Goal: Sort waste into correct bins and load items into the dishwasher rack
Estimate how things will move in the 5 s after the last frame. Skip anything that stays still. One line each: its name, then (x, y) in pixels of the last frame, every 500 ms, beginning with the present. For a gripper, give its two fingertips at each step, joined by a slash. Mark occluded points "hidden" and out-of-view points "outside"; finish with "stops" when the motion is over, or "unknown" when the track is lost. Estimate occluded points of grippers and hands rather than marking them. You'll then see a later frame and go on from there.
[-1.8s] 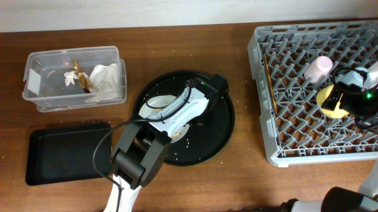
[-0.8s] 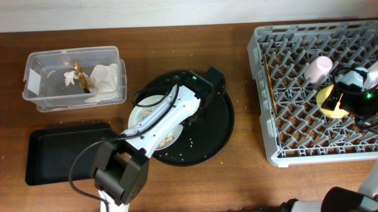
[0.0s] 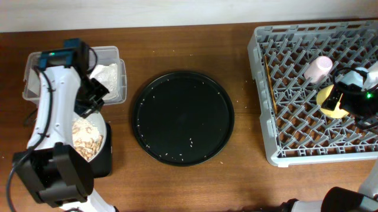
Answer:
pale grey plate: (79, 134) (73, 138) (71, 136) (71, 134) (73, 132) (102, 129) (169, 104) (184, 105) (185, 113) (186, 119) (186, 118)
beige food scraps and rice: (81, 139) (70, 149) (66, 154) stops
robot's left gripper: (99, 112)/(99, 112) (79, 110)/(79, 110) (68, 109)/(68, 109) (58, 113)/(58, 113) (58, 108)/(58, 108) (82, 105)/(82, 105) (209, 101)/(209, 101) (211, 112)/(211, 112) (177, 86)/(196, 84) (68, 104)/(96, 83) (68, 104)/(96, 83)
robot's right gripper: (322, 106)/(354, 123) (322, 106)/(354, 123) (322, 106)/(354, 123) (322, 106)/(354, 123) (322, 106)/(354, 123) (322, 106)/(354, 123) (322, 106)/(354, 123) (322, 106)/(354, 123) (322, 106)/(354, 123) (320, 100)/(350, 118) (224, 87)/(252, 90)

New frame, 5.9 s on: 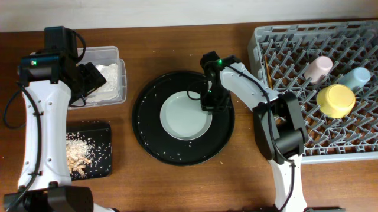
pale grey plate: (186, 115) (249, 68) (286, 39) (277, 45) (282, 42) (280, 45) (278, 49) (276, 52) stops
robot's right gripper: (211, 114)/(211, 114) (312, 43)/(312, 43) (315, 31)/(315, 31) (289, 38)/(301, 38) (338, 27)/(338, 28) (299, 39)/(299, 39) (303, 34)/(303, 34) (273, 116)/(306, 113) (268, 111)/(304, 110) (271, 143)/(303, 140) (262, 130)/(293, 125)

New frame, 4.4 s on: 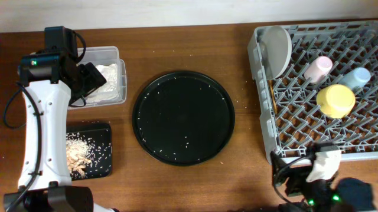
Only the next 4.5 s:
robot's left gripper: (68, 104)/(96, 83) (68, 104)/(96, 83) (68, 104)/(96, 83) (65, 113)/(95, 94) (95, 133)/(123, 122) (102, 134)/(130, 129) (102, 138)/(131, 135) (98, 135)/(131, 135) stops
robot's right gripper: (273, 151)/(306, 147) (263, 128)/(294, 124) stops

